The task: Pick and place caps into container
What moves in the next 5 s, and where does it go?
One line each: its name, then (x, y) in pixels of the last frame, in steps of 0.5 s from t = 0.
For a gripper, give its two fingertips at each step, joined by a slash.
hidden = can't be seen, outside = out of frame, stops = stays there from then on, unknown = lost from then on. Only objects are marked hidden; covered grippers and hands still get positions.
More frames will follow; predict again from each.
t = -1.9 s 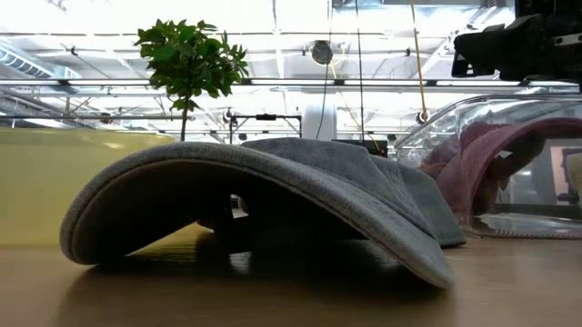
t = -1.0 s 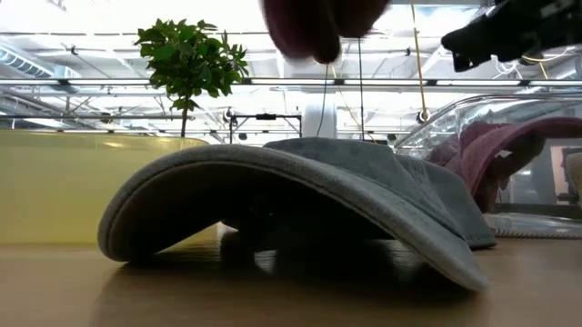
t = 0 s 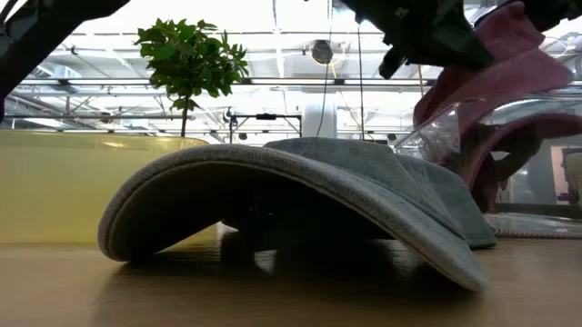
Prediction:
maroon cap: (491, 82) (500, 124) (497, 133) (495, 131) stops
robot's left gripper: (485, 63)/(486, 62) (489, 116)/(490, 116) (489, 118)/(494, 116) (481, 87)/(502, 71) outside outside (76, 91)/(75, 91) (21, 150)/(20, 150) outside outside (114, 64)/(112, 64)
robot's right gripper: (479, 23)/(479, 23) (472, 28)/(472, 28) (467, 40)/(467, 40) (467, 41)/(467, 41) (468, 56)/(468, 56) (441, 69)/(441, 69) (453, 47)/(453, 47) outside stops

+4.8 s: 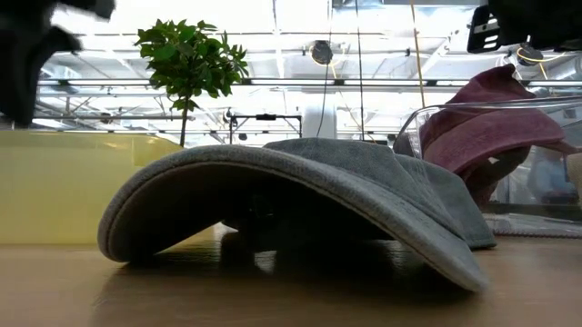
gray cap: (296, 208) (296, 208) (296, 208) (296, 208) (304, 208) (330, 203) (306, 143) (194, 12) (139, 38) (134, 101) (122, 148)
robot's left gripper: (26, 132)/(24, 132) (212, 12)/(211, 9) (278, 138)/(264, 137) (302, 126)/(268, 108) (297, 176)/(265, 172) (290, 180)/(272, 179) (296, 65)/(294, 64) outside (110, 5)/(109, 4) (113, 90)/(112, 89) (83, 143)/(82, 143)

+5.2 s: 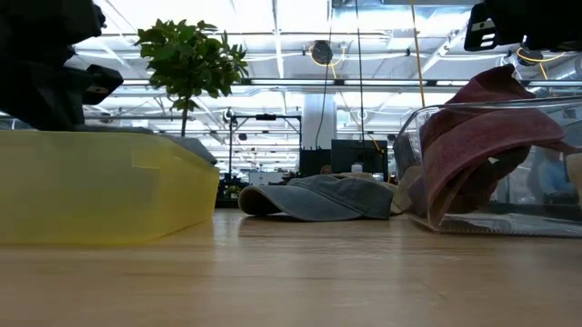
gray cap: (116, 165) (106, 176) (96, 186) (96, 186) (96, 186) (93, 194) (90, 200) stops
robot's left gripper: (84, 145)/(78, 146) (127, 72)/(108, 65) (117, 102)/(113, 99) (51, 137)/(50, 137) (84, 143)/(83, 143) (81, 182)/(81, 183) (71, 184)/(70, 184) (183, 81)/(183, 81) (297, 119)/(297, 119) (321, 164)/(314, 168) (315, 197)/(311, 201)

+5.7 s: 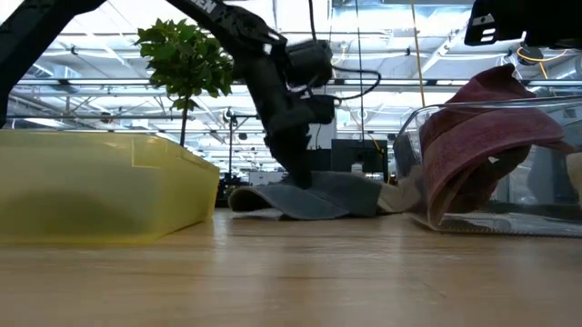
gray cap: (89, 201) (89, 201) (89, 201) (89, 201) (89, 201) (87, 202) (85, 203) (82, 204) (76, 205) (69, 206) (63, 207)
gray cap: (308, 196) (284, 81) (237, 46) (174, 66) (111, 85) (113, 115) (115, 144) (116, 167) (111, 169) (107, 170) (105, 169)
robot's left gripper: (310, 190)/(311, 190) (302, 46)/(302, 46) outside (156, 6)/(156, 6) (134, 71)/(135, 71) (125, 117)/(125, 117) (132, 145)/(132, 145) (125, 184)/(125, 184) (111, 203)/(111, 204) (115, 198)/(115, 199) (118, 153)/(117, 155)

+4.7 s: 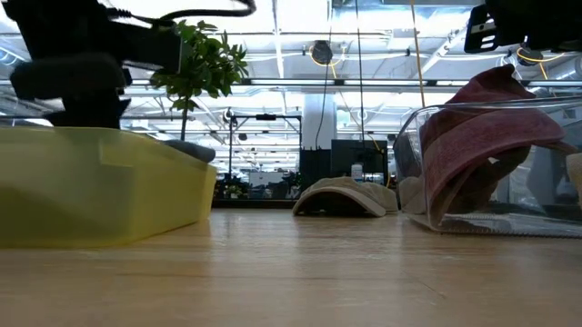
robot's left gripper: (113, 183)/(112, 187) (121, 137)/(120, 135) (153, 30)/(147, 13) outside outside (175, 16)/(174, 15) (183, 19)/(182, 19) (183, 28)/(182, 27) (177, 23)/(174, 20) (175, 37)/(172, 35) (173, 44)/(170, 41)

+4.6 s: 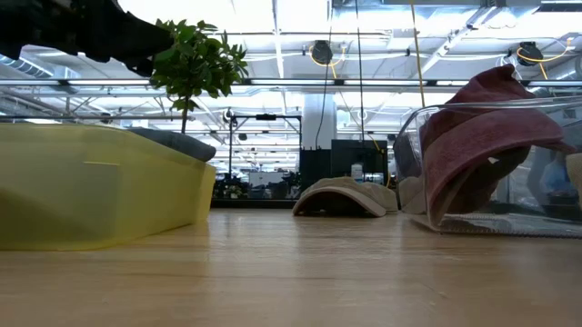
tan cap: (576, 176) (576, 176) (576, 176) (576, 176) (576, 176) hidden hidden hidden hidden (567, 109) (434, 82)
robot's left gripper: (175, 37)/(172, 34) (173, 44)/(170, 41) (173, 47)/(170, 44) (172, 49)/(169, 46) (172, 52)/(168, 49) (172, 52)/(168, 49) (172, 52)/(168, 49) (169, 60)/(166, 57) (169, 60)/(166, 57) (170, 58)/(166, 56) (172, 51)/(168, 48)

